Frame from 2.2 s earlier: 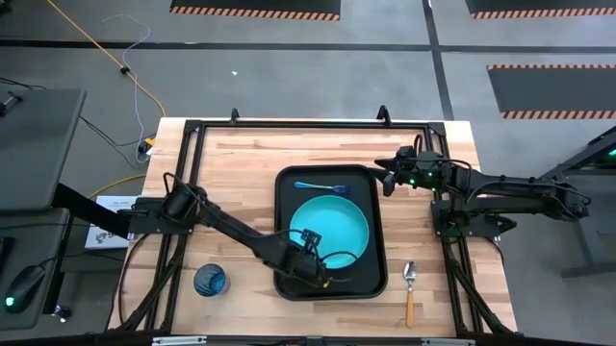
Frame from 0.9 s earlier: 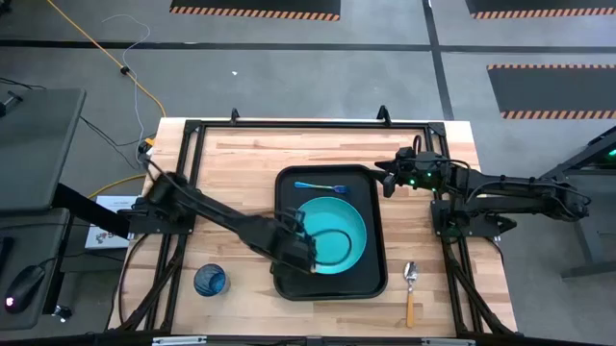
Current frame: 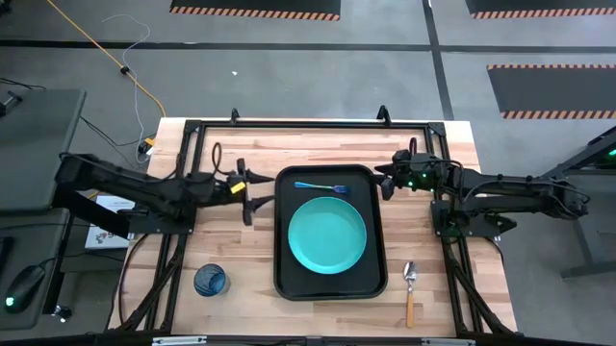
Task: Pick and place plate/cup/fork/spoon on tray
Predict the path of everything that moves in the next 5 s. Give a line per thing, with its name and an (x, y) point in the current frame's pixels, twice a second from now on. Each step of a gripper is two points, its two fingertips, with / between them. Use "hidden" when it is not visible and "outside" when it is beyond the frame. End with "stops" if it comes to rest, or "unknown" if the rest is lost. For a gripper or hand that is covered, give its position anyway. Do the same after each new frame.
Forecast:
robot's right gripper: (369, 176)/(375, 169) (369, 176)/(374, 169) (369, 176)/(374, 169) (368, 177)/(374, 170) (368, 177)/(374, 170) (368, 177)/(374, 170) (370, 218)/(370, 211) (388, 249)/(390, 242) (393, 251)/(396, 244) (398, 247)/(402, 240) (401, 244)/(406, 237)

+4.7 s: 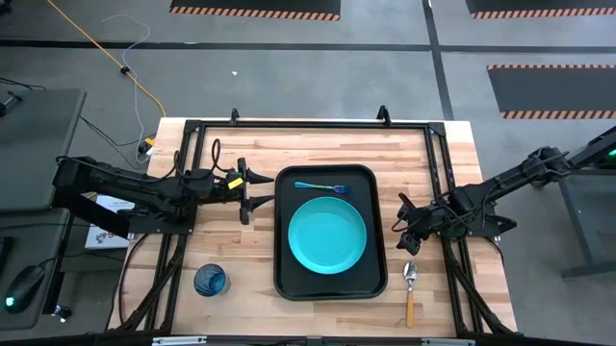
spoon with orange handle: (410, 293) (410, 293) (410, 293) (410, 293) (410, 293) (409, 291) (415, 299) (372, 278) (344, 220) (318, 198) (308, 194)
robot's left gripper: (275, 181)/(276, 196) (275, 181)/(276, 196) (275, 181)/(276, 196) (275, 182)/(276, 197) (275, 182)/(276, 197) (275, 182)/(276, 197) (275, 182)/(276, 197) (275, 182)/(276, 197) (275, 181)/(276, 196) (296, 187)/(299, 201) (301, 192)/(305, 205)
robot's right gripper: (398, 247)/(403, 239) (401, 243)/(407, 237) (406, 250)/(412, 244) (410, 260)/(417, 254) (408, 269)/(415, 262) (412, 266)/(415, 262) (413, 270)/(413, 270) (381, 252)/(381, 252) (369, 206)/(369, 206) (338, 185)/(338, 185) (329, 183)/(329, 183)

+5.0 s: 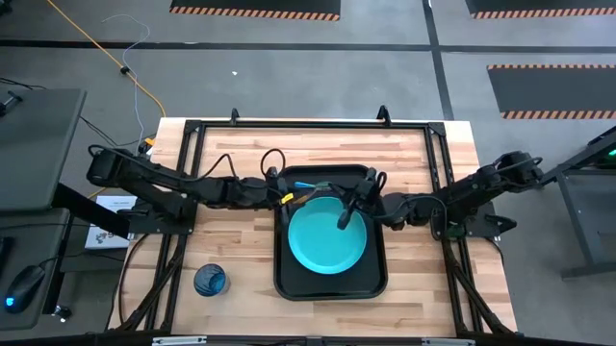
turquoise plate: (327, 235) (327, 235) (327, 235) (327, 235) (327, 235) (328, 235) (330, 242) (332, 248) stops
black tray: (330, 232) (330, 232) (330, 232) (330, 232) (330, 232) (331, 234) (333, 240) (335, 246) stops
blue fork: (321, 186) (321, 186) (321, 186) (321, 186) (321, 186) (322, 187) (324, 193) (326, 199) stops
spoon with orange handle: (308, 194) (307, 194) (292, 180) (309, 176) (318, 171) (319, 175) (321, 182) (324, 189) stops
robot's left gripper: (301, 192)/(305, 205) (301, 194)/(303, 201) (283, 187)/(284, 188) (292, 182)/(292, 184) (305, 176)/(306, 177) (307, 180)/(307, 182) (309, 193)/(309, 194) (311, 197)/(312, 198) (312, 196)/(313, 199) (314, 189)/(315, 195) (311, 174)/(313, 185)
robot's right gripper: (329, 183)/(329, 183) (328, 184)/(328, 184) (337, 186)/(339, 183) (353, 199)/(360, 188) (354, 207)/(360, 195) stops

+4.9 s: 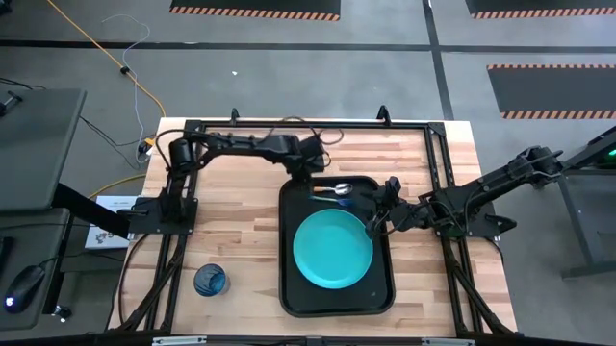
translucent blue cup: (211, 280) (211, 280) (211, 280) (211, 280) hidden (248, 259) (286, 265) (346, 284) (373, 284) (369, 278) (359, 280)
robot's left gripper: (310, 180)/(312, 191) (306, 174)/(308, 186) (255, 248)/(249, 265) (226, 259)/(218, 274) (226, 262)/(218, 276) (233, 259)/(233, 260) (287, 227)/(287, 228) (361, 273)/(361, 274) (384, 269)/(384, 269) (369, 256)/(369, 256) (363, 256)/(363, 256)
robot's right gripper: (354, 206)/(360, 195) (354, 206)/(360, 195) (354, 207)/(360, 195) (354, 207)/(361, 196) (355, 207)/(361, 196) (355, 209)/(360, 198) (372, 201)/(373, 188) (380, 186)/(382, 173) stops

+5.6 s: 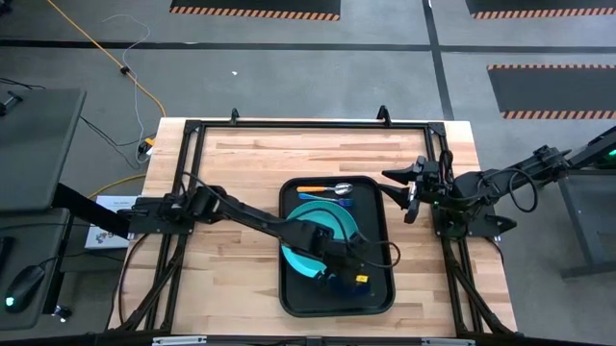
translucent blue cup: (346, 282) (350, 282) (353, 284) (354, 291) stops
robot's left gripper: (357, 269)/(357, 269) (359, 266)/(357, 267) (367, 262)/(359, 272) (368, 270)/(358, 281) (366, 271)/(356, 282) (348, 238)/(341, 252) (320, 202)/(317, 218) (273, 185)/(272, 201) (260, 187)/(259, 201) (258, 192)/(258, 200) (252, 197)/(252, 197)

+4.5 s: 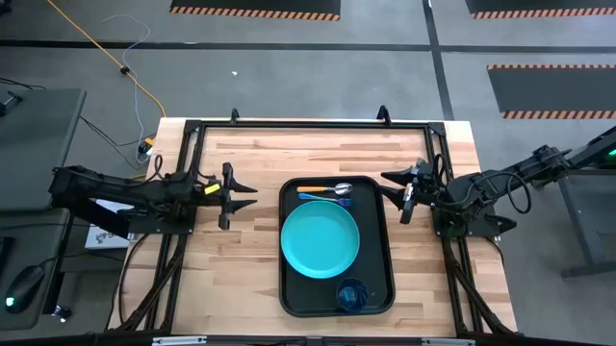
robot's right gripper: (377, 186)/(381, 175) (377, 187)/(381, 175) (381, 188)/(385, 178) (396, 194)/(397, 193) (393, 199)/(393, 199) (389, 192)/(389, 192) (388, 195)/(388, 195) stops

